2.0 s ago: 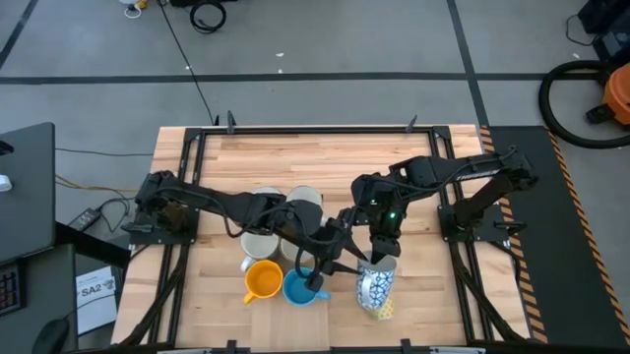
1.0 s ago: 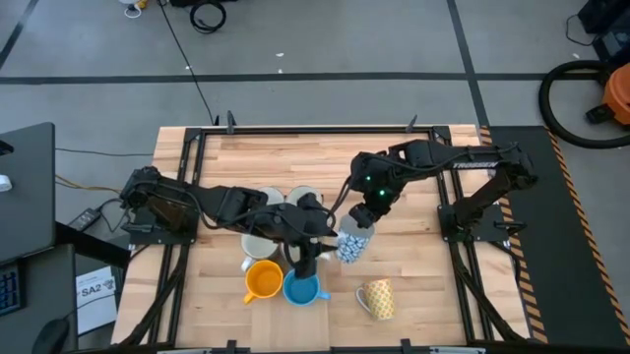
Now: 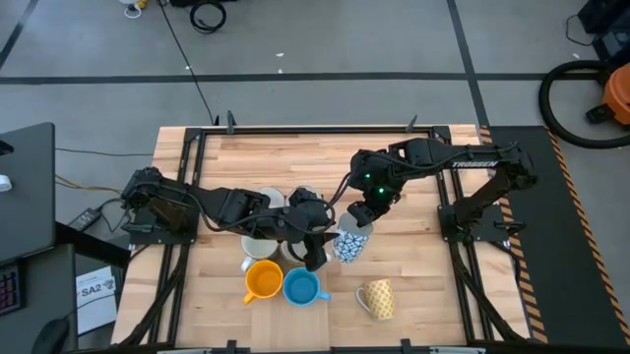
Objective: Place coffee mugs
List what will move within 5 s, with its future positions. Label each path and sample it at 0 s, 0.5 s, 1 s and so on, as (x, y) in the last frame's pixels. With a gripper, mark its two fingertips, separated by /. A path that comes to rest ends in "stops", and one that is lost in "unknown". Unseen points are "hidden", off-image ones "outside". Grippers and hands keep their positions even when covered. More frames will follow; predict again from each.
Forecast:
blue and white patterned mug: (351, 238) (351, 239) (351, 238) (350, 236) (348, 234) (348, 233) (348, 232) (352, 228) (353, 229) (345, 234) (324, 256)
robot's left gripper: (335, 224)/(338, 233) (338, 228)/(341, 238) (338, 226)/(341, 234) (337, 221)/(340, 226) (338, 221)/(340, 225) (338, 220)/(340, 225) (338, 220)/(340, 224) (340, 220)/(342, 225) (343, 222)/(345, 226) (333, 223)/(334, 227) (310, 242)/(311, 247)
robot's right gripper: (360, 228)/(360, 227) (359, 229)/(360, 228) (359, 229)/(360, 229) (358, 227)/(359, 227) (358, 227)/(359, 227) (358, 227)/(361, 226) (357, 229)/(362, 226) (367, 218)/(372, 215) (386, 198)/(391, 196) (391, 191)/(395, 188) (391, 191)/(395, 188)

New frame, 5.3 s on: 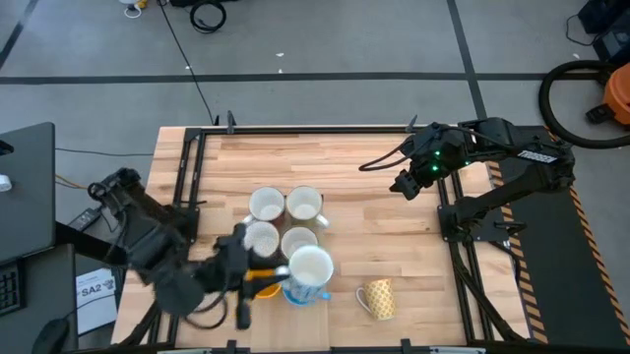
blue and white patterned mug: (307, 274) (268, 306) (263, 336) (267, 334) (271, 337) (277, 335) (277, 336) (276, 335) (276, 334) (275, 335) (270, 337)
robot's left gripper: (289, 265)/(290, 272) (248, 302)/(249, 309) (243, 337)/(243, 344) (248, 334)/(249, 341) (253, 339)/(254, 346) (258, 337)/(259, 343) (258, 338)/(259, 344) (257, 337)/(258, 351) (256, 337)/(257, 352) (257, 340)/(258, 348) (251, 342)/(252, 348)
robot's right gripper: (390, 191)/(394, 188) (390, 191)/(394, 188) (388, 190)/(392, 187) (388, 190)/(392, 187) (388, 190)/(392, 187) (389, 197)/(393, 194) (389, 197)/(393, 193) (389, 197)/(393, 193) (389, 197)/(393, 193) (390, 201)/(393, 197) (391, 205)/(394, 201)

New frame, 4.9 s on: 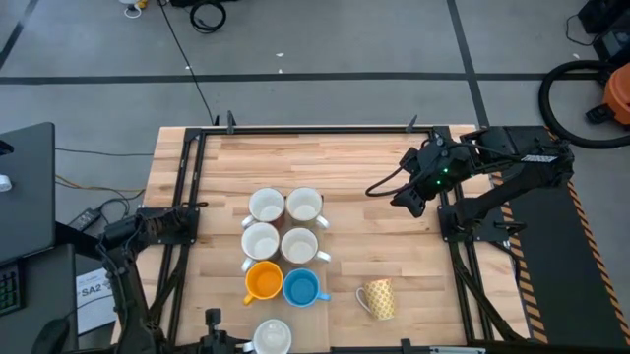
robot's left gripper: (252, 342)/(252, 348) (251, 343)/(251, 350) (248, 343)/outside (232, 319)/(232, 331) (220, 264)/(221, 276) (222, 238)/(224, 248) (226, 244)/(228, 254) stops
robot's right gripper: (391, 205)/(394, 201) (391, 205)/(394, 201) (391, 205)/(394, 201) (384, 216)/(385, 210) (376, 258)/(376, 250) (375, 285)/(373, 276) (382, 285)/(380, 278) (379, 288)/(377, 283) (375, 289)/(372, 283) (371, 294)/(368, 288) (361, 306)/(359, 302)

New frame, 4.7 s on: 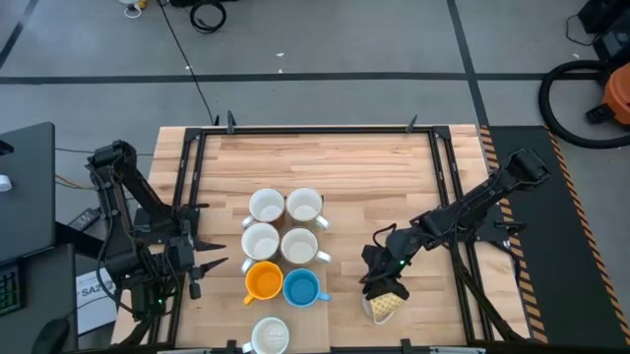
yellow patterned mug: (383, 303) (383, 303) (383, 303) (383, 303) (383, 303) (383, 302) (385, 299) (387, 294) (392, 290) (397, 291) (398, 291)
robot's right gripper: (367, 299)/(364, 293) (363, 307)/(362, 302) (368, 296)/(371, 291) (376, 322)/(379, 316) (376, 324)/(378, 317) (370, 314)/(373, 308) (368, 302)/(371, 297) (368, 293)/(371, 287) (369, 287)/(372, 281) (387, 312)/(389, 305) (386, 315)/(387, 308)

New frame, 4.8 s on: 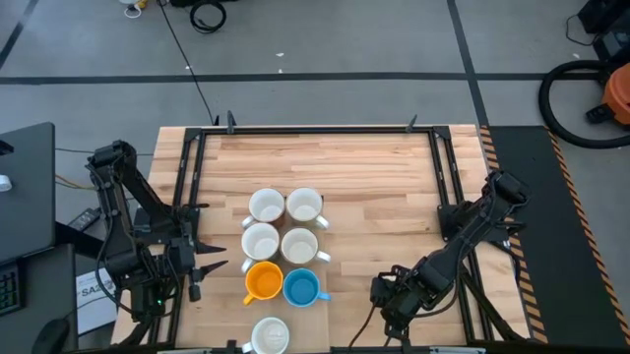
yellow patterned mug: (398, 291) (398, 291) (398, 291) (398, 291) (398, 291) (398, 292) (398, 291) (391, 285) (383, 273) (380, 264) (376, 262)
robot's right gripper: (387, 315)/(388, 307) (387, 314)/(388, 307) (386, 316)/(389, 302) (406, 349)/(408, 334) (426, 335)/(431, 321) (414, 327)/(422, 316) (400, 320)/(410, 311) (391, 310)/(400, 302) (383, 288)/(393, 281) (378, 278)/(383, 275) (374, 275)/(375, 275)

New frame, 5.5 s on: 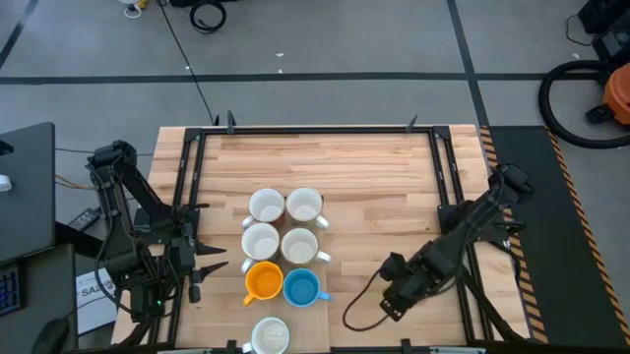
yellow patterned mug: (406, 279) (413, 274) (415, 272) (414, 270) (412, 269) (411, 269) (404, 262) (400, 258) stops
robot's right gripper: (403, 302)/(404, 300) (412, 286)/(413, 285) (409, 285)/(410, 284) (401, 283)/(403, 282) (397, 283)/(402, 280) (395, 281)/(401, 277) (386, 268)/(392, 266) (382, 262)/(388, 259) (384, 260)/(390, 258) (408, 267)/(410, 261) (429, 270)/(430, 262)

